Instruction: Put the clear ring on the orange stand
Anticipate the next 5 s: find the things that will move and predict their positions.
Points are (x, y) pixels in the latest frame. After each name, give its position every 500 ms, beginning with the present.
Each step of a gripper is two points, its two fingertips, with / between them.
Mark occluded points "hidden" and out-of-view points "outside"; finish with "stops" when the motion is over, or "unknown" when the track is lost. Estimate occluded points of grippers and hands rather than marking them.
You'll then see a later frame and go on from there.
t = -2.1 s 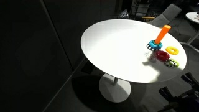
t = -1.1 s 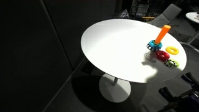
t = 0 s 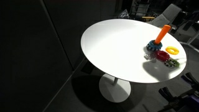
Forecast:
clear ring: (150, 55) (150, 55) (150, 55) (150, 55) (150, 55) (150, 55) (150, 55) (150, 55) (151, 55) (153, 52) (156, 47)
gripper: (184, 30)/(173, 33) (176, 36)/(166, 40) (175, 37)/(166, 41) (171, 43)/(162, 46) (164, 49)/(154, 52) (157, 51)/(148, 56) (154, 53)/(145, 57) (152, 55)/(145, 58) (150, 56)/(146, 58) (150, 52)/(147, 53) (153, 47)/(150, 48)

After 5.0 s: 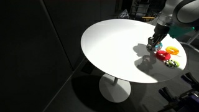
clear ring: (156, 47) (161, 39) (166, 31) (170, 24) (171, 21) (171, 22) (168, 25) (167, 25) (165, 28) (167, 27) (163, 32)
gripper: (153, 47)/(150, 48) (157, 40)/(154, 41) (163, 31)/(159, 32) (166, 24)/(162, 25) (168, 21)/(164, 21) (167, 23)/(163, 23) (164, 26)/(160, 26) (164, 25)/(160, 26) (169, 25)/(158, 26) (171, 25)/(158, 27) (172, 26)/(159, 28)

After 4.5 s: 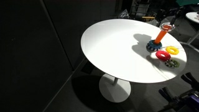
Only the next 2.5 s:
clear ring: (167, 27) (164, 32) (160, 37) (158, 40) stops
gripper: (171, 25)/(158, 27) (172, 26)/(159, 28) (173, 29)/(161, 30) (175, 32)/(163, 34) (181, 28)/(169, 31) (189, 22)/(176, 24)

